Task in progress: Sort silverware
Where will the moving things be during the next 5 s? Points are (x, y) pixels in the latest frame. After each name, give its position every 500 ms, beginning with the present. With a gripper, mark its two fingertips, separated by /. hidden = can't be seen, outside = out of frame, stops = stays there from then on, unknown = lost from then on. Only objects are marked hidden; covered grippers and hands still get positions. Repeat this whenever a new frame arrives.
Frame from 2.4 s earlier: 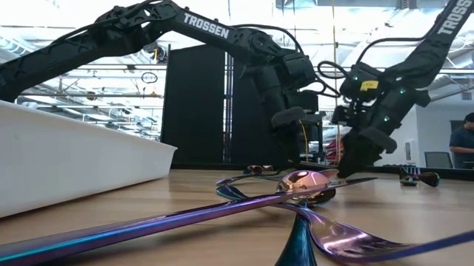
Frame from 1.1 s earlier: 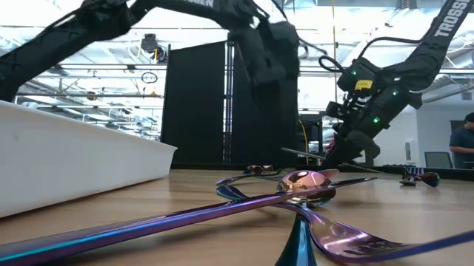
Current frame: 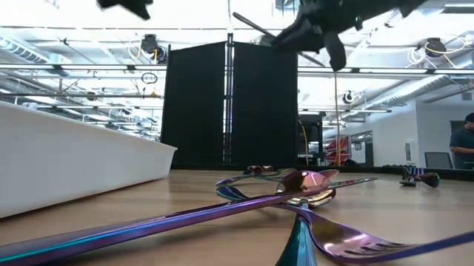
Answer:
iridescent table knife: (280, 41) (283, 80) (282, 94) (280, 101) (278, 98) (276, 94) (275, 94) (276, 99) (278, 104) stops
robot's left gripper: (159, 20)/(162, 6) (198, 68)/(205, 46) (249, 102)/(259, 80) (271, 87)/(281, 62) (266, 77)/(279, 62) (271, 90)/(281, 82) (262, 103)/(271, 99) (256, 109)/(264, 107) (258, 109)/(262, 108) stops
robot's right gripper: (275, 47)/(274, 46) (287, 90)/(286, 88) (275, 92)/(273, 90) (289, 112)/(287, 110) (291, 109)/(289, 108) (283, 106)/(282, 105) (275, 105)/(274, 104) (273, 112)/(273, 112) (272, 113)/(271, 112) (276, 115)/(275, 115) (278, 116)/(277, 116)

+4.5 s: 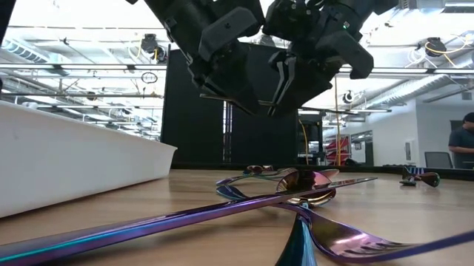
iridescent table knife: (279, 105) (281, 106) (282, 106) (283, 107) (282, 108) (198, 82) (105, 50) (39, 74) (15, 75) hidden hidden
robot's left gripper: (259, 109)/(263, 108) (261, 108)/(264, 107) (262, 108)/(265, 107) (262, 108)/(265, 107) (261, 109)/(263, 108) (206, 87)/(210, 85) (108, 48)/(113, 46) (14, 69)/(21, 66) outside outside outside
robot's right gripper: (276, 115)/(275, 115) (278, 116)/(277, 116) (282, 118)/(281, 118) (282, 119)/(280, 119) (285, 90)/(278, 90) (321, 41)/(317, 46) (334, 12)/(329, 20) (332, 16)/(327, 24) (323, 35)/(319, 42) outside outside

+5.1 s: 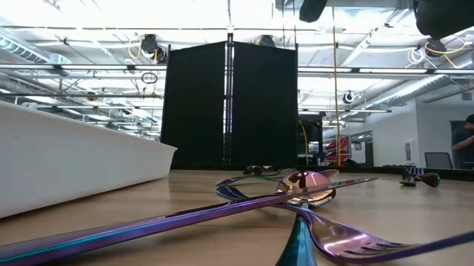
iridescent table knife: hidden hidden hidden hidden (218, 1) (212, 1) (200, 1) (204, 1) hidden (87, 4) (16, 26)
robot's left gripper: outside outside outside outside outside outside outside outside outside (125, 4)/(125, 3) (11, 22)/(12, 20)

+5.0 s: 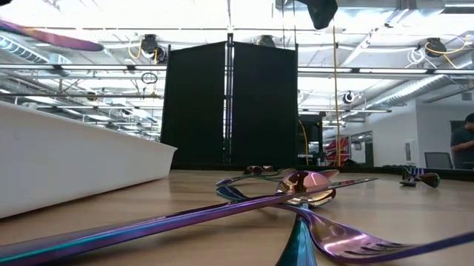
iridescent table knife: (11, 27) (4, 82) (2, 86) hidden hidden hidden hidden hidden hidden hidden hidden
robot's left gripper: outside/(1, 20) outside outside outside outside outside outside outside outside outside outside

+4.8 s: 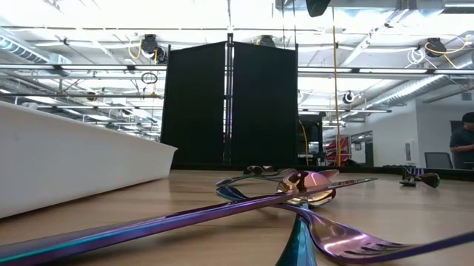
robot's left gripper: outside outside (41, 37)/(45, 26) outside outside outside outside outside (266, 37)/(272, 8) (276, 65)/(299, 18) (254, 148)/(281, 124)
robot's right gripper: outside outside outside outside/(311, 21) outside/(411, 2) outside (432, 26)/(418, 58) (393, 31)/(384, 54) (390, 38)/(380, 58) (375, 48)/(367, 64) (374, 48)/(366, 65)

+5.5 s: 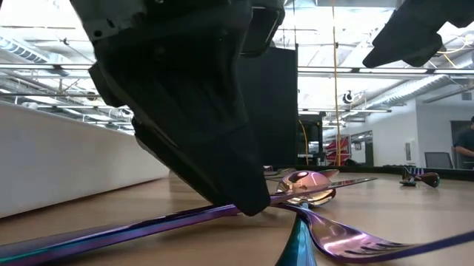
iridescent table knife: (185, 218) (187, 209) (206, 202) (238, 197) (196, 155) (153, 112) (76, 49) (28, 33) hidden hidden hidden
iridescent fork: (341, 230) (341, 228) (345, 228) (353, 231) stops
iridescent spoon: (303, 214) (304, 214) (311, 214) (324, 214) stops
robot's left gripper: (243, 201)/(264, 196) (232, 196)/(241, 206) (241, 195)/(245, 199) (274, 180)/(278, 181) (289, 70)/(293, 65) (183, 110)/(185, 108) (103, 48)/(106, 46) (11, 24)/(14, 21) outside outside outside
robot's right gripper: (373, 48)/(366, 65) (371, 49)/(364, 65) (371, 49)/(364, 65) (371, 49)/(364, 65) (371, 49)/(364, 65) (372, 49)/(363, 64) (340, 40)/(334, 53) (321, 28)/(317, 43) (320, 28)/(316, 42) (314, 33)/(311, 46) (304, 42)/(304, 53)

